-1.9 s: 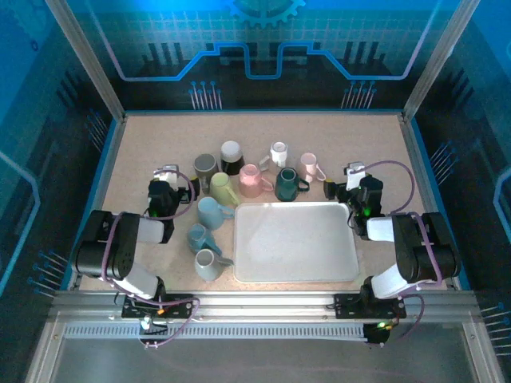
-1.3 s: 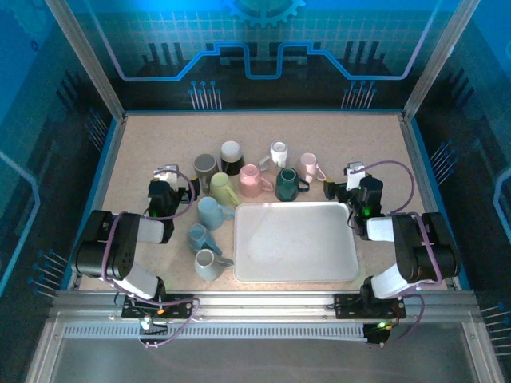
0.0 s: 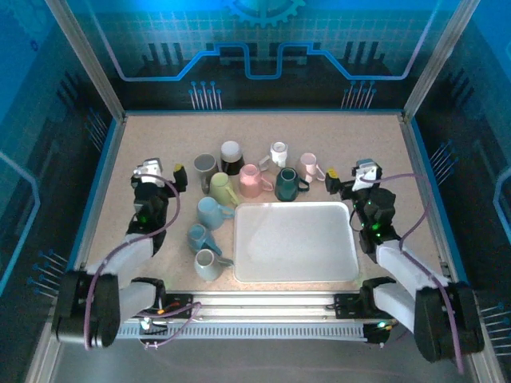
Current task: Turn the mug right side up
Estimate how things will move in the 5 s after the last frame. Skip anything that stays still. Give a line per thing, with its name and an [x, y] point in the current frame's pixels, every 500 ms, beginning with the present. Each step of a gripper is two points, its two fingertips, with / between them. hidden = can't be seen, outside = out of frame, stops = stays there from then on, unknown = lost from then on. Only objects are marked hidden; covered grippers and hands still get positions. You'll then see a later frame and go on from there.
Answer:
light gray mug: [211, 264] [211, 264] [211, 264] [211, 264] [211, 264] [211, 264] [211, 264] [209, 256] [207, 245] [208, 233] [223, 215]
robot's left gripper: [147, 171]/[176, 167] [176, 167]/[206, 171] [171, 204]/[199, 191] [175, 262]/[204, 243] [188, 275]/[214, 255] [195, 274]/[216, 250] [198, 276]/[216, 254] [200, 274]/[214, 256] [191, 272]/[207, 255] [200, 238]/[217, 228] [225, 208]/[238, 209]
robot's right gripper: [332, 168]/[362, 162] [279, 191]/[305, 170] [300, 203]/[328, 192] [293, 214]/[320, 208] [292, 214]/[319, 209] [292, 216]/[318, 211] [292, 220]/[319, 215] [291, 221]/[317, 216] [291, 216]/[315, 209] [290, 214]/[311, 207] [281, 214]/[295, 208]

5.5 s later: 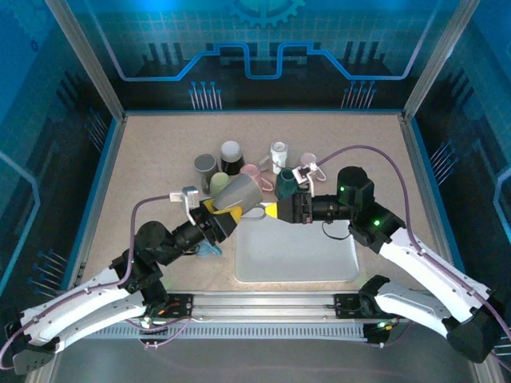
light gray mug: [238, 196] [240, 197] [239, 201] [248, 202] [259, 202] [260, 203] [253, 205] [246, 205] stops
robot's left gripper: [230, 200]/[239, 208] [235, 199]/[244, 209] [230, 203]/[240, 214] [215, 206]/[230, 219] [187, 205]/[210, 210] [178, 213]/[202, 214] [172, 217]/[195, 216] [167, 216]/[191, 214] [178, 213]/[207, 212] [191, 212]/[214, 191] [193, 219]/[206, 197]
robot's right gripper: [268, 210]/[271, 210] [256, 210]/[258, 211] [255, 212]/[255, 213] [265, 211]/[267, 211] [277, 217]/[280, 214] [269, 219]/[272, 216] [261, 219]/[263, 216] [255, 217]/[261, 210] [256, 214]/[268, 201] [272, 197]/[288, 188] [283, 204]/[299, 196]

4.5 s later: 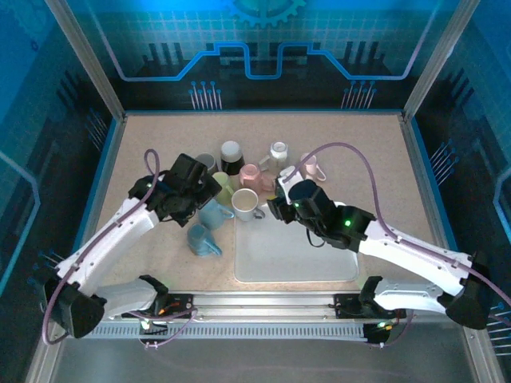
light blue mug: [212, 213] [212, 213] [212, 213] [213, 212] [213, 211] [205, 206] [196, 201] [198, 189] [216, 174] [225, 173] [237, 179]
robot's left gripper: [191, 212]/[214, 191] [193, 219]/[206, 197] [198, 215]/[209, 194] [199, 215]/[209, 194] [202, 218]/[212, 197] [202, 216]/[211, 199] [187, 207]/[197, 188] [174, 198]/[187, 182] [204, 176]/[215, 175] [214, 172]/[220, 178] [217, 175]/[224, 183]
robot's right gripper: [273, 197]/[289, 188] [283, 204]/[299, 196] [284, 203]/[300, 195] [284, 203]/[299, 195] [283, 205]/[298, 196] [282, 206]/[297, 197] [281, 207]/[297, 198] [259, 214]/[272, 201] [249, 192]/[257, 187] [243, 188]/[244, 188] [242, 193]/[242, 193]

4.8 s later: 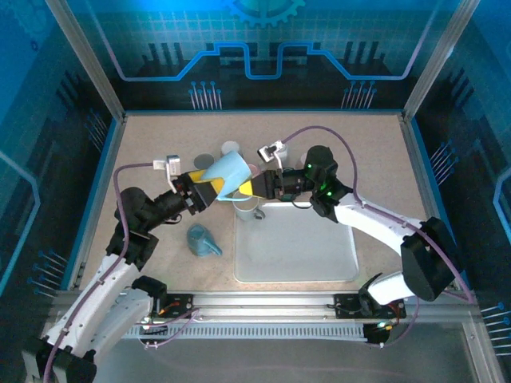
light blue mug: [227, 176] [252, 183] [283, 191] [285, 201] [279, 203] [274, 204] stops
robot's left gripper: [215, 174]/[222, 180] [212, 181]/[223, 191] [200, 186]/[218, 193] [198, 192]/[218, 199] [196, 193]/[217, 201] [196, 194]/[217, 201] [195, 194]/[216, 200] [197, 192]/[224, 187] [200, 193]/[223, 174] [208, 187]/[229, 168] [210, 193]/[229, 175]
robot's right gripper: [241, 190]/[241, 190] [252, 198]/[252, 198] [294, 204]/[296, 202] [295, 211]/[298, 210] [285, 217]/[287, 216] [280, 216]/[283, 214] [278, 220]/[289, 213] [283, 206]/[296, 198] [295, 195]/[309, 190] [305, 193]/[319, 188] [301, 195]/[315, 190]

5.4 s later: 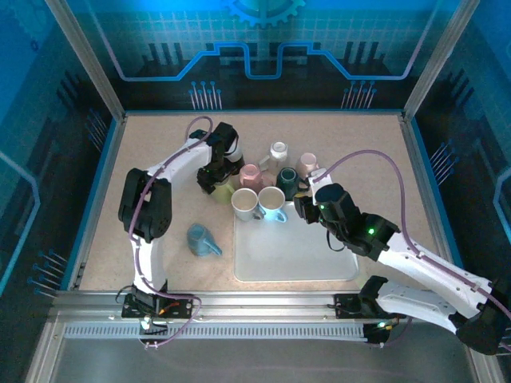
light green mug: [223, 188] [215, 180] [208, 174] [221, 191] [225, 198] [227, 198] [228, 199] [229, 199] [227, 197] [240, 199] [273, 188]
robot's left gripper: [212, 190]/[225, 177] [206, 181]/[221, 167] [192, 177]/[206, 164] [208, 191]/[217, 187] [212, 198]/[218, 198] [214, 195]/[219, 197] [216, 196]/[219, 198] [217, 197]/[220, 199] [215, 196]/[219, 196] [216, 199]/[222, 201] [202, 181]/[220, 185]
robot's right gripper: [299, 196]/[313, 190] [298, 197]/[312, 192] [283, 201]/[295, 194] [269, 209]/[279, 201] [275, 209]/[285, 201] [260, 218]/[268, 211] [254, 212]/[260, 207] [246, 216]/[250, 212] [237, 210]/[237, 210] [250, 211]/[251, 210] [285, 202]/[288, 200]

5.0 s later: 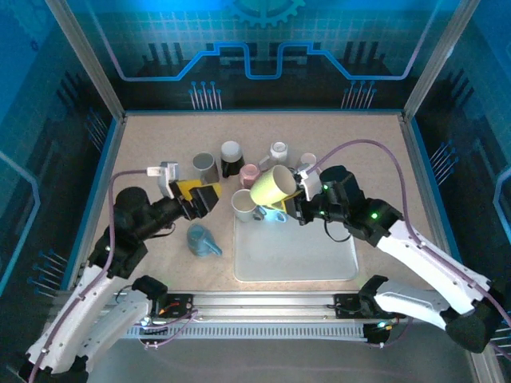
light green mug: [273, 188] [310, 191] [306, 206] [302, 207] stops
robot's left gripper: [202, 182]/[220, 185] [192, 187]/[216, 191] [190, 188]/[215, 193] [191, 189]/[216, 194] [192, 190]/[217, 195] [193, 190]/[218, 195] [198, 181]/[226, 176] [220, 162]/[249, 161] [219, 153]/[249, 154] [202, 160]/[232, 159] [216, 153]/[245, 152]
robot's right gripper: [284, 202]/[287, 200] [321, 205]/[324, 203] [314, 217]/[317, 216] [308, 219]/[311, 217] [304, 217]/[309, 214] [303, 209]/[318, 202] [303, 197]/[319, 191] [312, 202]/[328, 196] [316, 202]/[332, 196] stops

